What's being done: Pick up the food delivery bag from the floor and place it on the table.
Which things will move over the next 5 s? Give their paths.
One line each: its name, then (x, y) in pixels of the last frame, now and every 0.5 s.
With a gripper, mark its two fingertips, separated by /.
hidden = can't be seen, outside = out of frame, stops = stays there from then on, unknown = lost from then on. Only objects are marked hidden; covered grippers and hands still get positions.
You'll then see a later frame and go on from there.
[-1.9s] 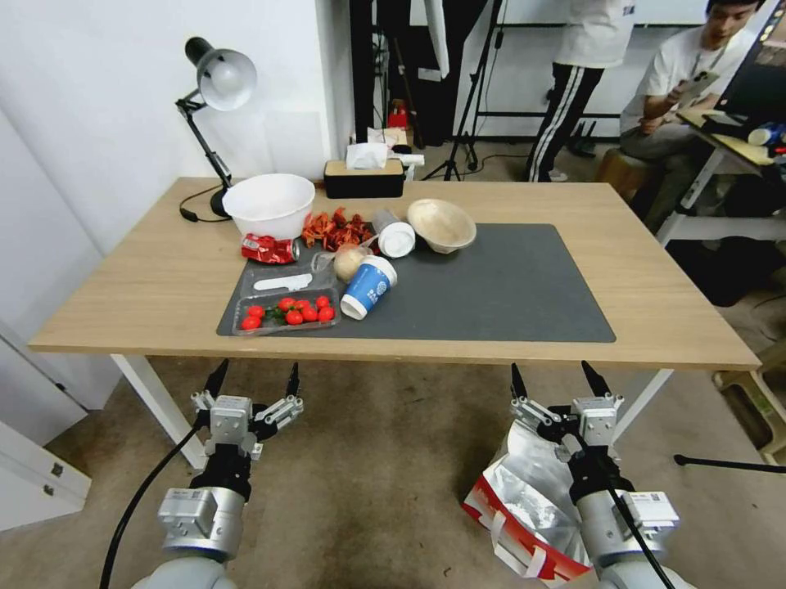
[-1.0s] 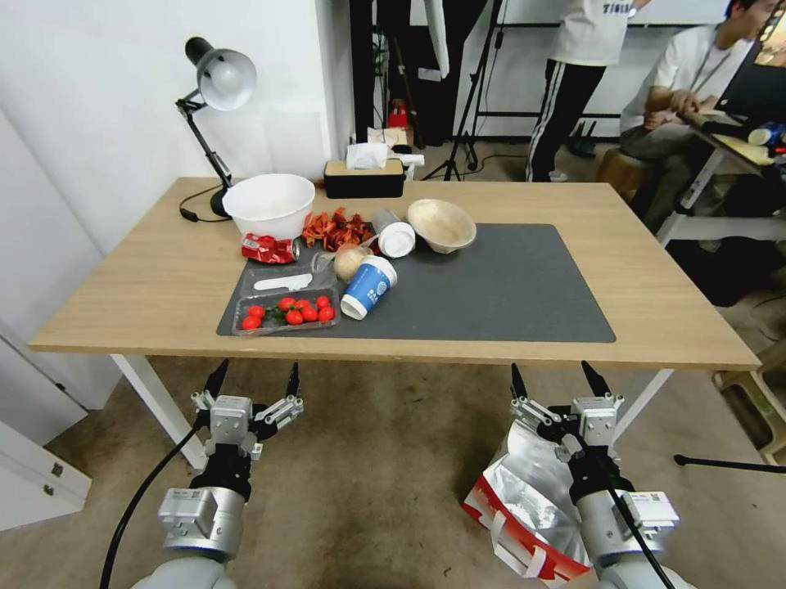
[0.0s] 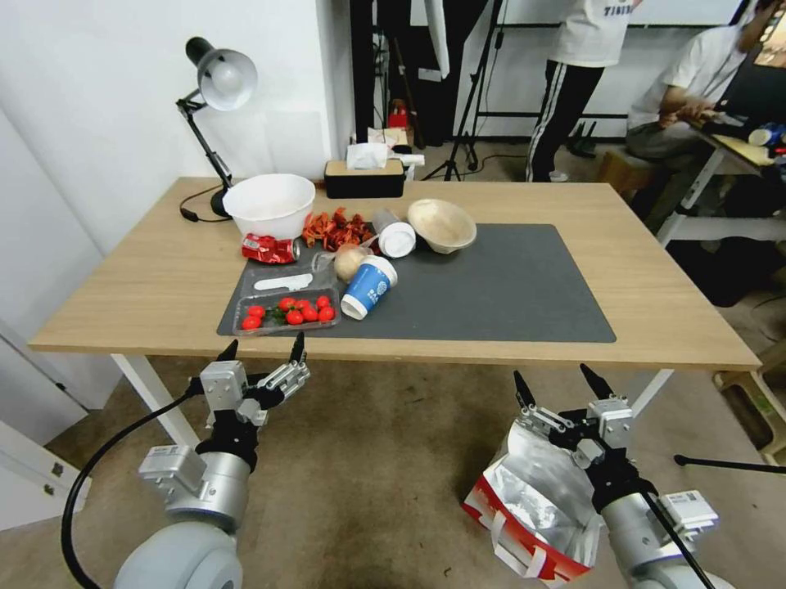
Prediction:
red and white insulated delivery bag: (533, 501) (533, 500) (536, 499) (540, 498) (546, 495) (551, 493) (555, 489) (558, 485) (561, 483) (564, 480) (568, 477)
robot's left gripper: (239, 341)/(302, 333) (242, 345)/(303, 336) (238, 347)/(299, 339) (236, 352)/(297, 344) (237, 354)/(298, 347) (239, 355)/(300, 349) (241, 356)/(302, 351) (241, 358)/(301, 353) stops
robot's right gripper: (582, 369)/(517, 373) (578, 367)/(514, 378) (576, 370)/(513, 380) (575, 371)/(512, 380) (574, 371)/(511, 380) (569, 376)/(508, 385) (566, 381)/(506, 390) stops

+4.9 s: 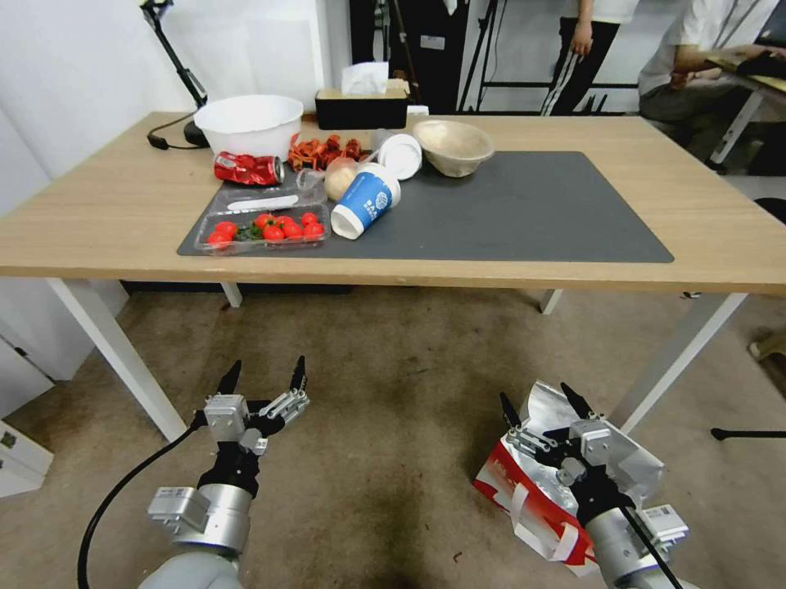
red and white insulated delivery bag: (567, 477) (571, 474) (575, 470) (579, 467) (584, 464) (588, 461) (593, 457) (597, 454) stops
robot's right gripper: (562, 385)/(503, 395) (562, 387)/(503, 397) (561, 388)/(503, 398) (558, 387)/(500, 398) (559, 387)/(501, 398) (559, 387)/(501, 398) (559, 389)/(501, 399) (557, 392)/(500, 403) (558, 393)/(500, 404) (558, 393)/(501, 404) (604, 362)/(548, 385)

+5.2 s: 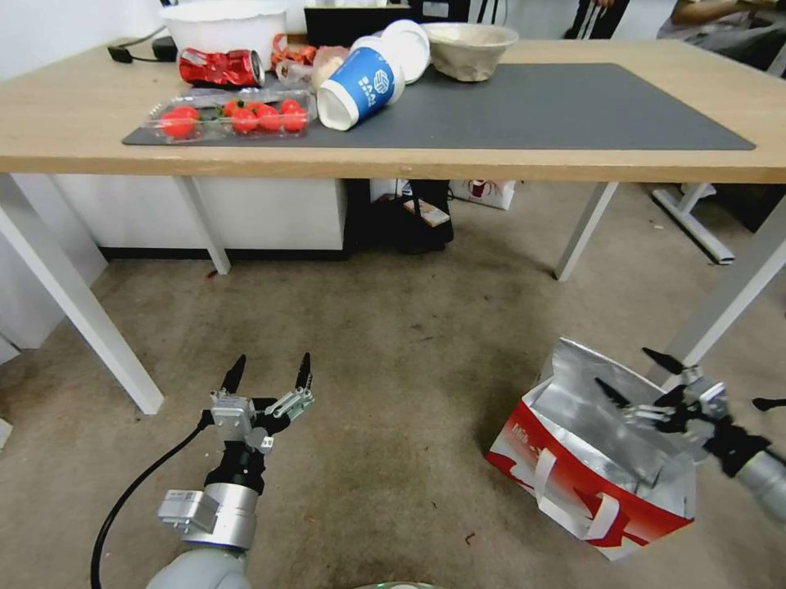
red and white insulated delivery bag: (602, 450) (602, 450) (602, 450) (603, 450) (601, 450) (591, 462) (574, 477) (557, 472) (539, 469) (518, 471) (507, 481)
robot's left gripper: (248, 356)/(309, 354) (247, 354)/(308, 351) (247, 357)/(309, 353) (245, 357)/(307, 353) (244, 355)/(306, 352) (242, 354)/(304, 351) (237, 350)/(300, 346) (235, 347)/(299, 343) (233, 345)/(297, 340) (228, 345)/(292, 340) (224, 342)/(288, 336)
robot's right gripper: (635, 352)/(588, 381) (691, 361)/(652, 392) (684, 389)/(651, 421) (669, 407)/(648, 428) (661, 416)/(656, 420) (649, 412)/(649, 412) (606, 398)/(606, 398) (581, 390)/(581, 390) (589, 345)/(589, 345) (569, 340)/(569, 340) (554, 356)/(554, 356)

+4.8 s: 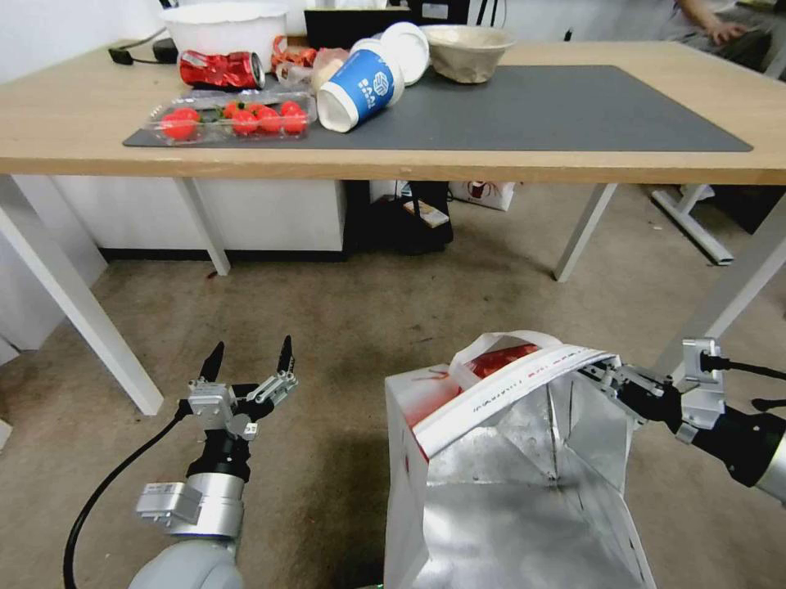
red and white insulated delivery bag: (511, 475) (502, 490) (494, 496) stops
robot's right gripper: (560, 349)/(560, 349) (549, 370)/(548, 370) (537, 382)/(537, 382) stops

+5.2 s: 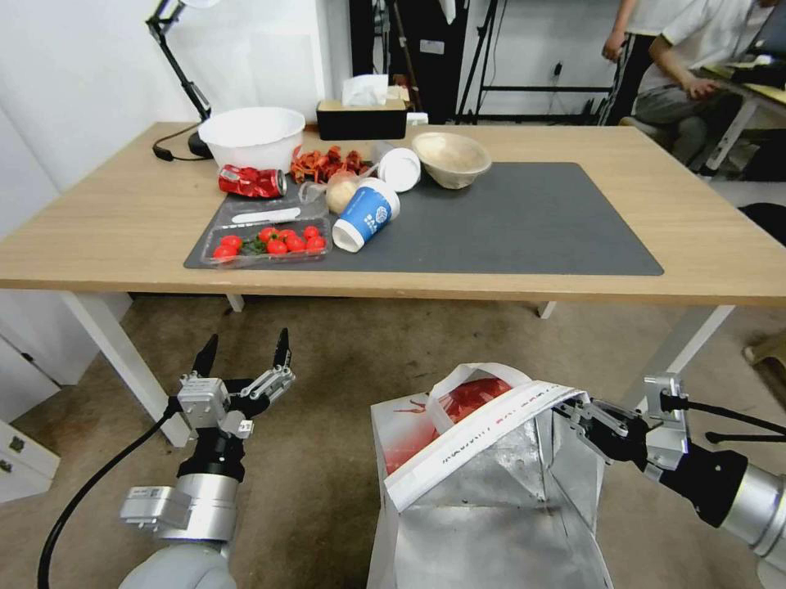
red and white insulated delivery bag: (488, 496) (488, 496) (488, 496) (488, 496) (488, 496) (488, 496) (488, 496) (488, 496) (485, 495) (501, 487) (517, 467)
robot's right gripper: (531, 385)/(530, 385) (530, 386)/(530, 386) (530, 384)/(530, 384) (530, 385)/(530, 385) (530, 386)/(530, 386) (531, 385)/(530, 385) (530, 384)/(530, 384) (530, 385)/(530, 385) (526, 384)/(526, 384) (536, 367)/(536, 367) (560, 348)/(560, 348)

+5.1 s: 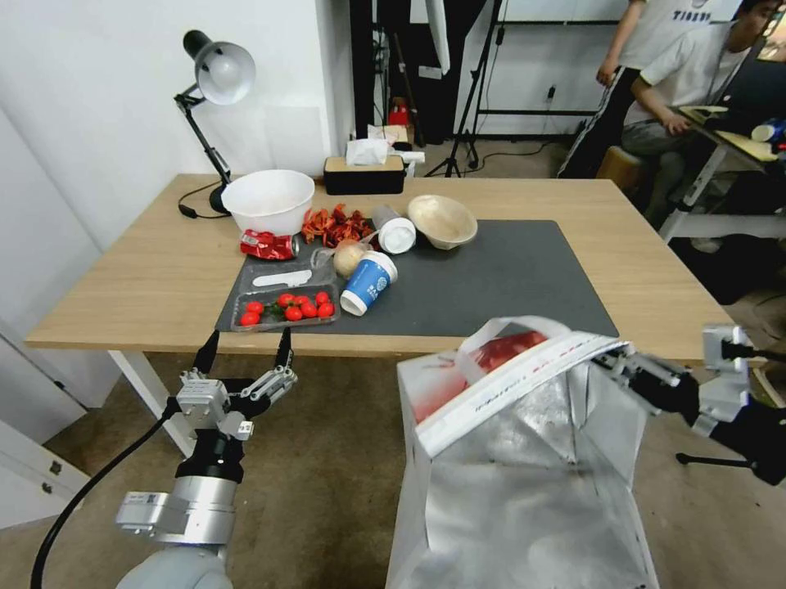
red and white insulated delivery bag: (521, 461) (525, 411) (500, 355) (522, 314) (545, 282) (566, 256) (560, 246) (551, 239) (556, 231) (563, 227) (569, 226)
robot's left gripper: (221, 331)/(289, 328) (218, 330)/(287, 327) (216, 333)/(286, 329) (222, 335)/(290, 333) (225, 336)/(293, 334) (226, 337)/(294, 335) (226, 338)/(295, 338) (228, 340)/(297, 339) (230, 341)/(298, 341) (232, 344)/(300, 344) (235, 345)/(302, 346)
robot's right gripper: (569, 337)/(569, 337) (588, 279)/(587, 279) (572, 209)/(572, 208) (608, 192)/(608, 192) (642, 191)/(642, 191) (660, 191)/(660, 191) (657, 185)/(656, 185) (653, 168)/(653, 168) (653, 164)/(653, 164) (662, 177)/(662, 177) (672, 184)/(672, 184)

